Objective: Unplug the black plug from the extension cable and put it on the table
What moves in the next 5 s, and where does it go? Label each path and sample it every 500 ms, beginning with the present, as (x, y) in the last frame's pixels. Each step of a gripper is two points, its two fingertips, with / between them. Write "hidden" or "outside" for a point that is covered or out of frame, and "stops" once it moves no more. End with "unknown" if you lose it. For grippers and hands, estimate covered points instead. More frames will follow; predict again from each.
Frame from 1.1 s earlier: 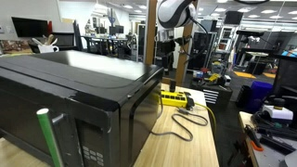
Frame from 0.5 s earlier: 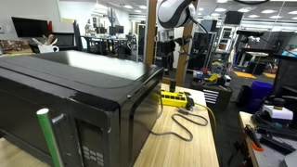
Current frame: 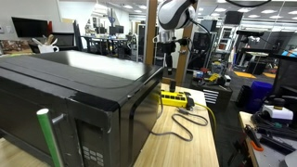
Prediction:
gripper: (170, 71)/(170, 75) (168, 70)/(175, 73) (168, 71)/(179, 73) (168, 74)/(182, 74) (168, 75)/(182, 75) (168, 76)/(182, 76) (168, 81)/(182, 81) (169, 89)/(180, 89) (169, 90)/(176, 90) (169, 89)/(176, 90) (169, 83)/(175, 83)

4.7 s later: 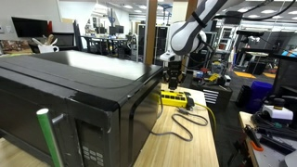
black plug: (173, 84) (173, 80) (173, 77) (173, 77) (175, 80) (174, 82) (174, 83) (174, 84) (173, 84) hidden hidden
gripper: (170, 88)/(176, 88) (169, 82)/(175, 82) (170, 81)/(176, 82) (170, 79)/(176, 80) (172, 83)/(178, 84) (172, 85)/(177, 86) (172, 87)/(177, 88) (172, 88)/(178, 89) (169, 84)/(181, 85) (170, 79)/(183, 80) (171, 75)/(184, 73)

